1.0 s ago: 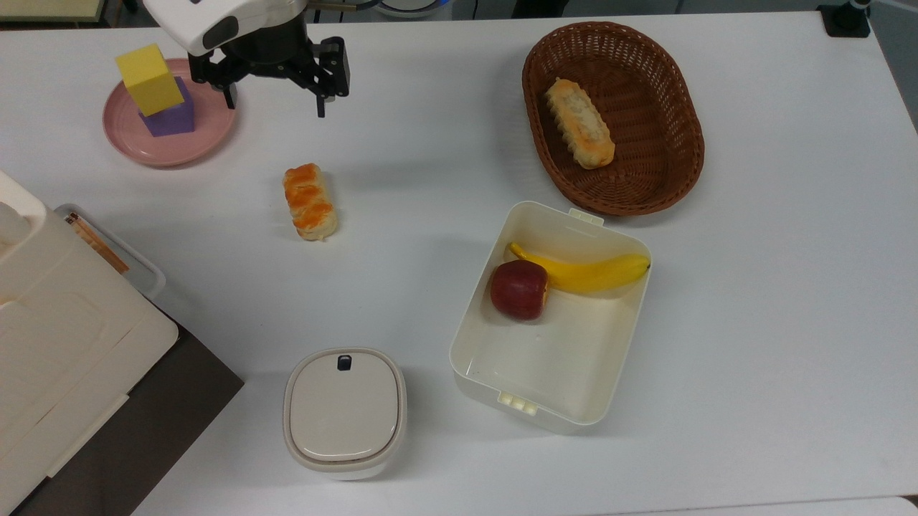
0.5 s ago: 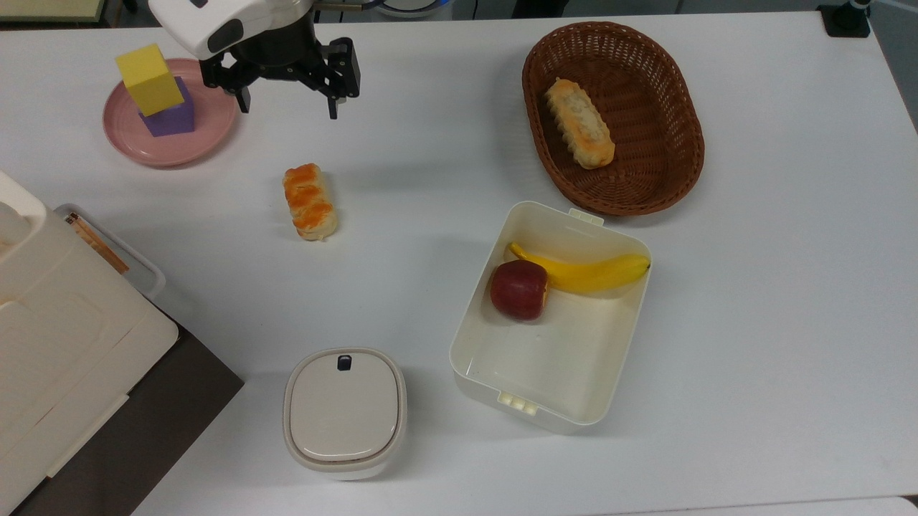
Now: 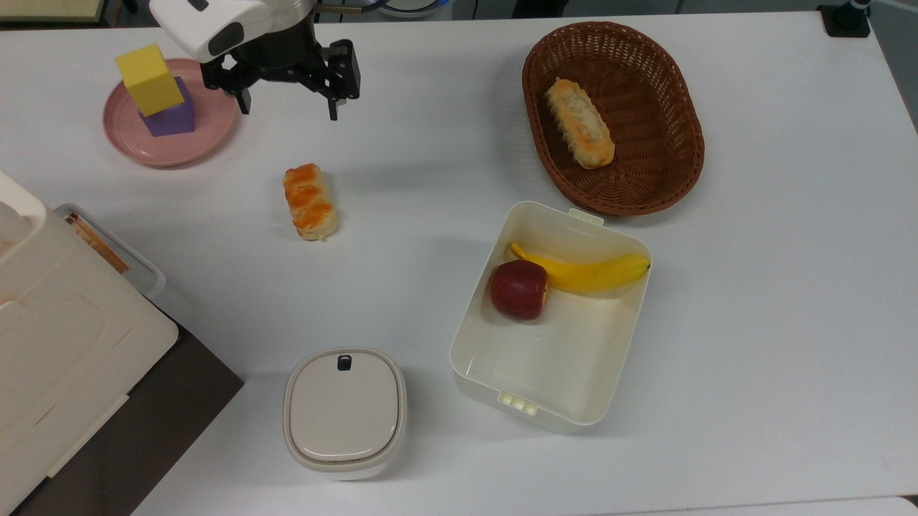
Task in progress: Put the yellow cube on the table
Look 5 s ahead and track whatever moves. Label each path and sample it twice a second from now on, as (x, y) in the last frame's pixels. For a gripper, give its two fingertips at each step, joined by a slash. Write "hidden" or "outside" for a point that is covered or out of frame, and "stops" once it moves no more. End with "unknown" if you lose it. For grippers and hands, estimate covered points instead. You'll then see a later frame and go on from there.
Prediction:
yellow cube: (151, 80) (151, 80) (151, 80) (151, 80) (151, 80) (151, 80) (151, 80) (151, 80) (151, 80) (157, 88) (216, 118)
gripper: (250, 107)/(330, 114) (256, 108)/(336, 114) (254, 107)/(334, 114) (228, 91)/(310, 99) (148, 16)/(231, 14) (89, 6)/outside (97, 71)/(161, 58) (101, 80)/(164, 65) (112, 85)/(173, 69) (127, 85)/(162, 75) (195, 124)/(233, 114)

